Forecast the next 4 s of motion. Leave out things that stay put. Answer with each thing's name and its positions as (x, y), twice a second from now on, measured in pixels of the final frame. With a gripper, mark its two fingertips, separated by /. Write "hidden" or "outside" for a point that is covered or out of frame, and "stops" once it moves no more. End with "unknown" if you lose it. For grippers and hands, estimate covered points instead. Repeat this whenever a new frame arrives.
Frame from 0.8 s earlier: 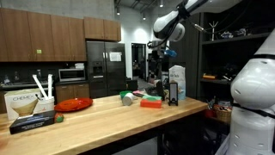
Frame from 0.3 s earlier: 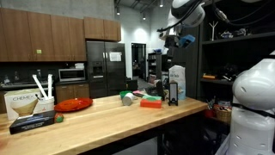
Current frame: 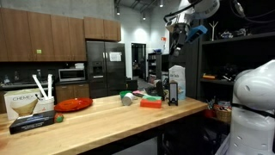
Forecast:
gripper: (169, 63)/(174, 60) (172, 58)/(177, 54) (171, 60)/(176, 56) (156, 65)/(167, 61) (154, 71)/(170, 69) (157, 69)/(178, 67) stops

